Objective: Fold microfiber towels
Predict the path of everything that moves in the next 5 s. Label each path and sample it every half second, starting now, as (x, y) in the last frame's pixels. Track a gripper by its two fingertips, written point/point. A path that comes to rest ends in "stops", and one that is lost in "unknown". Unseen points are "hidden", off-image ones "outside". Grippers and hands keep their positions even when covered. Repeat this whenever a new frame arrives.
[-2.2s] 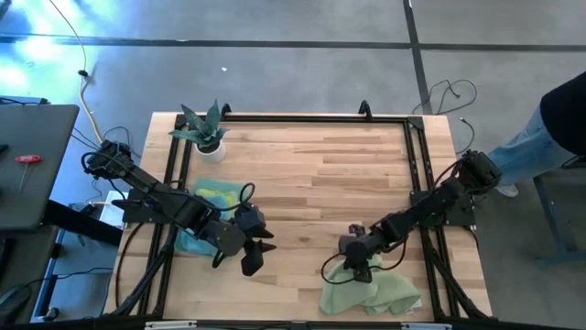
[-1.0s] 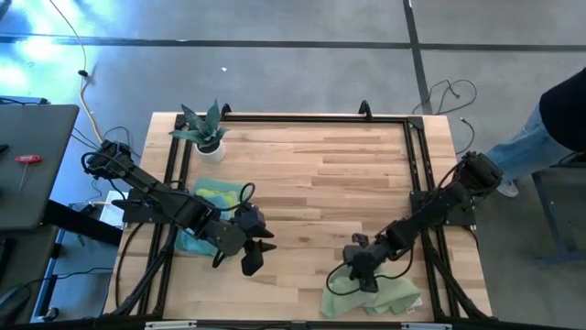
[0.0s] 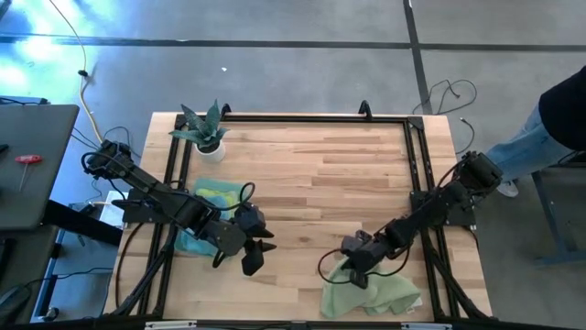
light green microfiber towel: (369, 288) (362, 280) (342, 254) (333, 239) (334, 235) (335, 231) (333, 226) (332, 220) (331, 211) (329, 206) (327, 205)
robot's left gripper: (274, 238)/(276, 247) (275, 238)/(277, 248) (294, 217)/(298, 227) (314, 201)/(319, 209) (314, 193)/(318, 201) (307, 210)/(311, 219) (299, 225)/(300, 228) (290, 220)/(290, 221) (294, 219)/(295, 222) (288, 217)/(290, 219) (289, 219)/(289, 220)
robot's right gripper: (345, 268)/(345, 267) (334, 252)/(334, 252) (318, 212)/(318, 212) (319, 196)/(319, 196) (320, 194)/(320, 194) (325, 183)/(325, 183) (330, 177)/(330, 177) (332, 173)/(332, 173) (333, 160)/(333, 160) (337, 155)/(337, 155) (337, 167)/(337, 167)

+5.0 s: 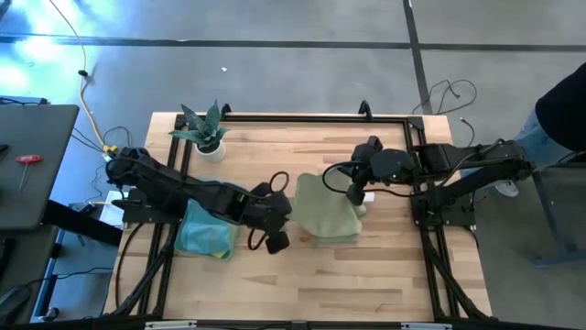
light green microfiber towel: (327, 205) (320, 198) (314, 171) (312, 145) (308, 140) (307, 173) (309, 173) (309, 167) (308, 163) (306, 168) (303, 191)
robot's left gripper: (289, 219)/(289, 220) (281, 197)/(281, 197) (280, 160)/(280, 161) (268, 126)/(268, 126) (270, 112)/(270, 113) (265, 180)/(265, 180) (270, 166)/(270, 166) (267, 108)/(267, 108) (264, 115)/(265, 115) (271, 182)/(271, 182) (274, 228)/(274, 229)
robot's right gripper: (337, 167)/(337, 167) (349, 158)/(349, 158) (351, 139)/(351, 139) (356, 116)/(356, 116) (350, 108)/(350, 108) (345, 158)/(345, 158) (344, 152)/(344, 152) (356, 101)/(356, 101) (353, 105)/(353, 105) (351, 166)/(351, 166) (351, 208)/(351, 208)

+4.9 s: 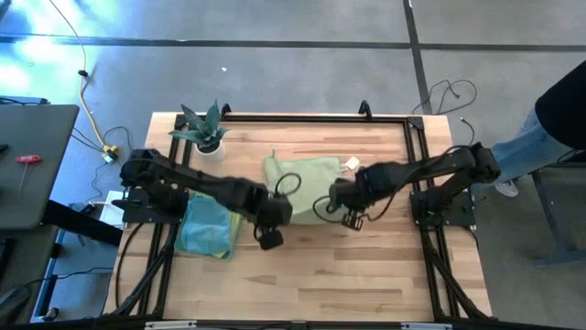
light green microfiber towel: (305, 189) (298, 202) (297, 204) (297, 200) (297, 193) stops
robot's left gripper: (273, 221)/(273, 221) (274, 248)/(274, 248) (275, 245)/(276, 245) (267, 215)/(267, 215) (264, 192)/(264, 192) (265, 183)/(265, 183) (265, 180)/(266, 180) (265, 180)/(265, 180) (265, 179)/(265, 180) (264, 178)/(265, 179) (252, 169)/(255, 178)
robot's right gripper: (351, 201)/(351, 201) (354, 229)/(354, 229) (348, 217)/(348, 217) (340, 198)/(340, 198) (334, 172)/(334, 172) (330, 171)/(330, 171) (331, 170)/(331, 170) (332, 168)/(336, 161) (324, 178)/(328, 172) (327, 178)/(331, 172) (328, 176)/(332, 170)

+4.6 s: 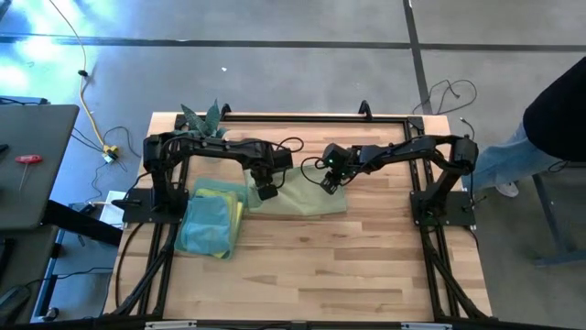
light green microfiber towel: (296, 190) (295, 193) (294, 196) (294, 196) (298, 196) (311, 196) (318, 197) stops
robot's left gripper: (263, 176)/(264, 179) (254, 171)/(258, 181) (262, 192)/(263, 201) (261, 199)/(262, 209) (256, 205)/(257, 215) (276, 207)/(277, 218) (289, 201)/(292, 210) (260, 198)/(261, 208) (294, 201)/(295, 211) (290, 200)/(292, 209) (295, 196)/(298, 205)
robot's right gripper: (327, 178)/(331, 172) (329, 175)/(334, 169) (327, 182)/(331, 176) (325, 197)/(327, 190) (336, 208)/(337, 200) (360, 205)/(360, 197) (356, 205)/(358, 197) (356, 204)/(356, 196) (358, 201)/(361, 194) (361, 218)/(367, 218) (362, 220)/(368, 223)

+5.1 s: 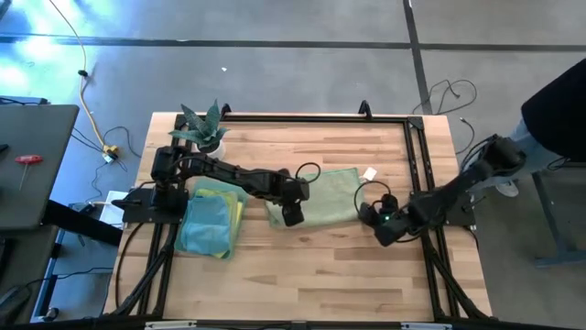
light green microfiber towel: (316, 198) (318, 199) (320, 199) (320, 198) (315, 200) (308, 204) (301, 208) (290, 212) (284, 215) stops
robot's left gripper: (295, 196)/(298, 205) (295, 202)/(297, 211) (300, 205)/(301, 214) (299, 207)/(300, 216) (298, 208)/(299, 217) (301, 206)/(304, 216) (293, 208)/(297, 219) (286, 216)/(290, 228) (283, 217)/(287, 229) (282, 218)/(286, 230) (279, 226)/(282, 239)
robot's right gripper: (359, 218)/(365, 222) (356, 213)/(362, 216) (361, 206)/(368, 209) (364, 200)/(370, 203) (363, 199)/(363, 199) (345, 192)/(345, 192) (314, 212)/(314, 212) (290, 223)/(290, 223) (275, 232)/(275, 232) (272, 236)/(275, 233) (285, 223)/(291, 213)

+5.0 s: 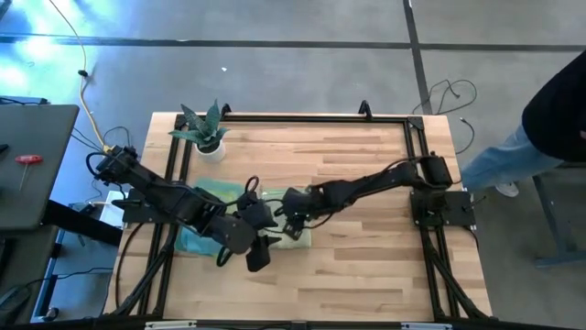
light green microfiber towel: (285, 217) (290, 215) (313, 214) stops
robot's left gripper: (279, 226)/(282, 239) (260, 237)/(264, 249) (260, 235)/(268, 241) (280, 223)/(288, 227) (282, 217)/(290, 220) (284, 219)/(292, 222) (285, 220)/(292, 223) (285, 220)/(292, 223) (286, 216)/(293, 221) stops
robot's right gripper: (285, 223)/(291, 213) (309, 216)/(313, 207) (329, 213)/(333, 203) (337, 206)/(341, 197) (344, 207)/(345, 198) (352, 190)/(355, 182) (359, 178)/(362, 170) stops

